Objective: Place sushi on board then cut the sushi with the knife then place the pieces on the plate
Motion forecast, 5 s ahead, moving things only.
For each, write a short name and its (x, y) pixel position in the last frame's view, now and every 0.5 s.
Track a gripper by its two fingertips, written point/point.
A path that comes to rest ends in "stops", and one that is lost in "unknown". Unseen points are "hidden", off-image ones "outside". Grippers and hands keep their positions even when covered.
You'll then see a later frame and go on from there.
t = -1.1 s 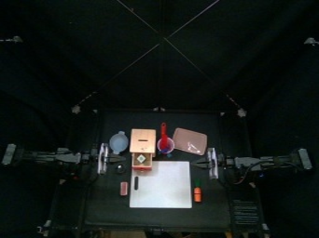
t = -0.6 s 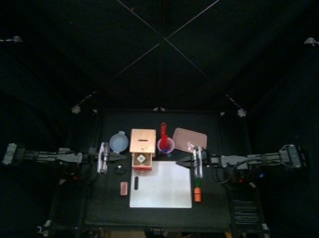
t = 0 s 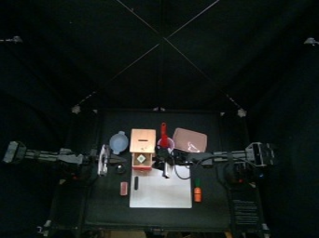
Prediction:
robot's left gripper: (124, 160)/(124, 161) (123, 164)/(123, 164) (121, 164)/(121, 165) (121, 165)/(121, 165) (121, 166)/(121, 166) (121, 166)/(121, 166) (121, 166)/(121, 166) (121, 166)/(121, 166) (121, 166)/(121, 166) (121, 165)/(121, 166) (122, 162)/(122, 162)
robot's right gripper: (156, 165)/(156, 165) (143, 166)/(147, 158) (137, 161)/(143, 152) (136, 162)/(142, 154) (137, 162)/(144, 153) (137, 163)/(143, 155) (137, 162)/(142, 155) (138, 163)/(144, 155) (149, 168)/(156, 160) (167, 172)/(173, 165) (167, 176)/(171, 169)

